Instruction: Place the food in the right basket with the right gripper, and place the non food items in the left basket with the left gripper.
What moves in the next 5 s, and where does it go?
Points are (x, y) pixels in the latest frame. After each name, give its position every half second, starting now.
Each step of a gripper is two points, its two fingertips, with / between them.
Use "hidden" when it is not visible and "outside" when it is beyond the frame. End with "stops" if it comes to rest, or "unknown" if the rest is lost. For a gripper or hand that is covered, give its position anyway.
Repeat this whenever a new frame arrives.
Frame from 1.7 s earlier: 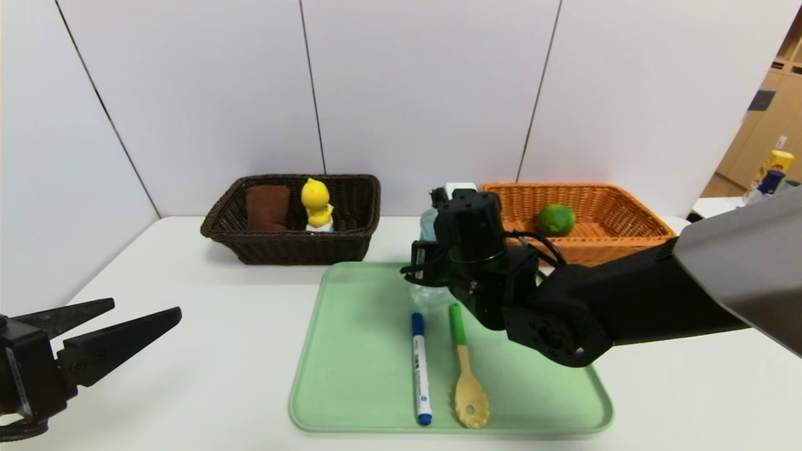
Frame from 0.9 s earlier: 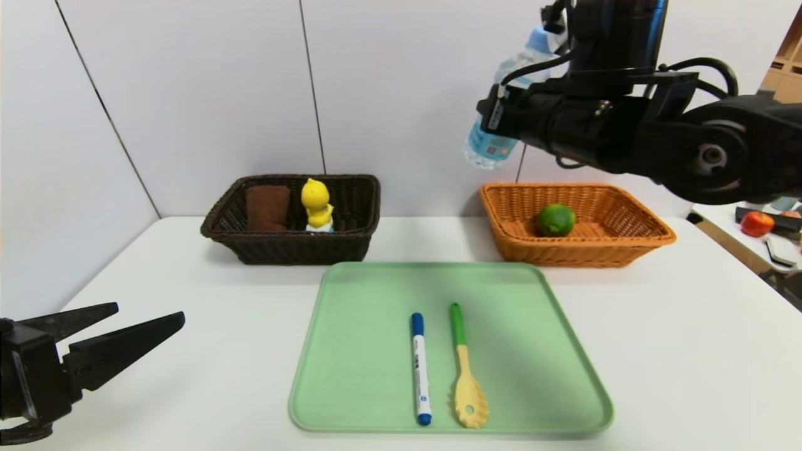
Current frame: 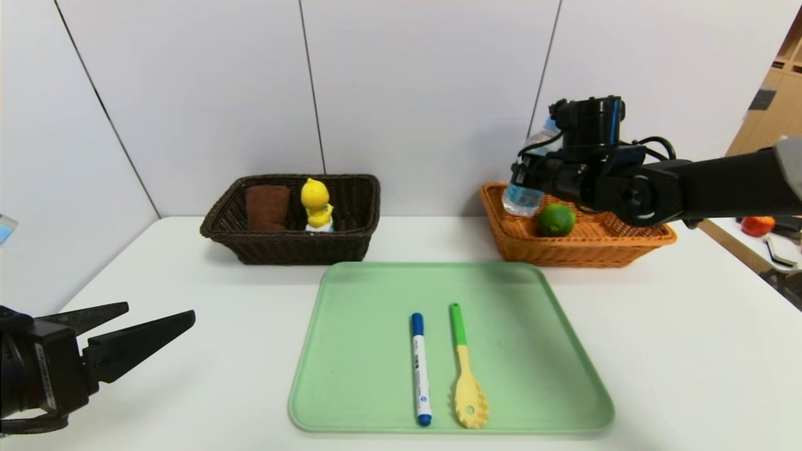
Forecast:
clear water bottle with blue cap: (533, 169) (530, 193) (529, 196) stops
wooden pasta spoon with green handle: (466, 370) (466, 370) (466, 370) (466, 370) (466, 370) (466, 370) (467, 370) (468, 370) (468, 370) (446, 305) (414, 216)
robot's left gripper: (114, 314)/(179, 320) (114, 316)/(179, 322) (114, 316)/(179, 322) (115, 318)/(180, 325) (116, 317)/(181, 324) (114, 321)/(179, 328) (115, 326)/(180, 333) stops
robot's right gripper: (524, 167)/(547, 171) (522, 189)/(545, 193) (518, 190)/(552, 195) (534, 144)/(583, 150) (526, 202)/(590, 209) (476, 317)/(550, 321) (452, 339)/(521, 338) (449, 351)/(517, 349) (462, 358)/(496, 356) (475, 357)/(479, 357) (432, 260)/(435, 260)

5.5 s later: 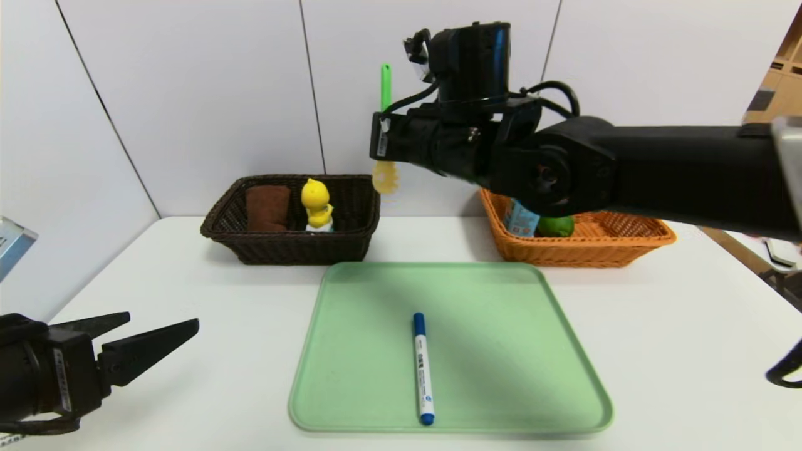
wooden pasta spoon with green handle: (385, 134) (362, 144) (355, 180) (352, 207) (351, 208) hidden hidden hidden (351, 208) stops
blue and white marker: (424, 368) (424, 368) (424, 368) (424, 368) (424, 368) (424, 368) (424, 368) (424, 368) (424, 368) (422, 368) (420, 340)
robot's left gripper: (115, 323)/(183, 328) (108, 315)/(182, 314) (110, 322)/(184, 322) (106, 289)/(180, 288) (190, 231)/(260, 230) (302, 283)/(381, 282) (370, 338)/(447, 346) (388, 362)/(458, 372) (395, 367)/(448, 374) (418, 373)/(424, 374) (418, 357)/(424, 358)
robot's right gripper: (384, 132)/(388, 132) (361, 148)/(364, 149) (356, 169)/(362, 169) (343, 157)/(378, 157) (410, 93)/(466, 99) (537, 219)/(608, 225) (572, 278)/(647, 287) (587, 289)/(662, 302) (595, 308)/(670, 319) (591, 294)/(663, 306) (591, 292)/(663, 305)

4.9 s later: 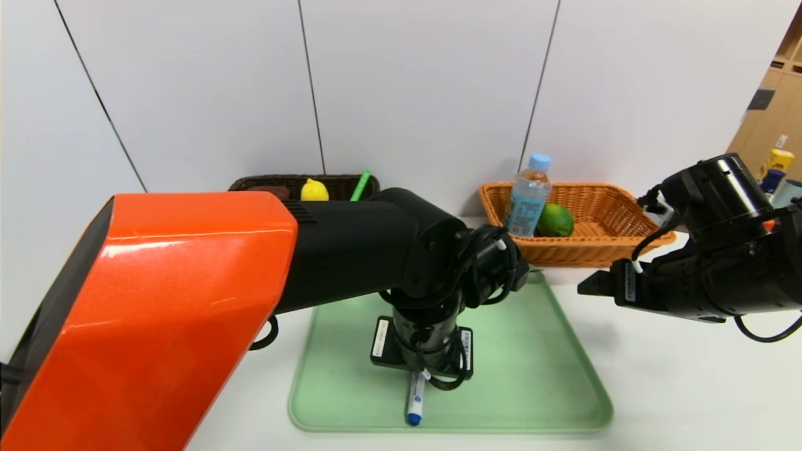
blue and white marker: (420, 368) (413, 263) (318, 160) (286, 171) (271, 189) (281, 210) (294, 216) stops
robot's left gripper: (417, 369)/(423, 370) (413, 252)/(419, 251) (317, 159)/(323, 156) (270, 162)/(274, 160) (267, 188)/(271, 186) (263, 203)/(286, 192) (225, 152)/(270, 134) (1, 77)/(89, 53) outside outside outside
robot's right gripper: (590, 293)/(662, 305) (591, 287)/(662, 300) (593, 283)/(655, 275) (604, 267)/(666, 260) (605, 264)/(667, 258) (606, 266)/(667, 261) (625, 243)/(691, 234) (704, 222)/(788, 211) outside outside outside

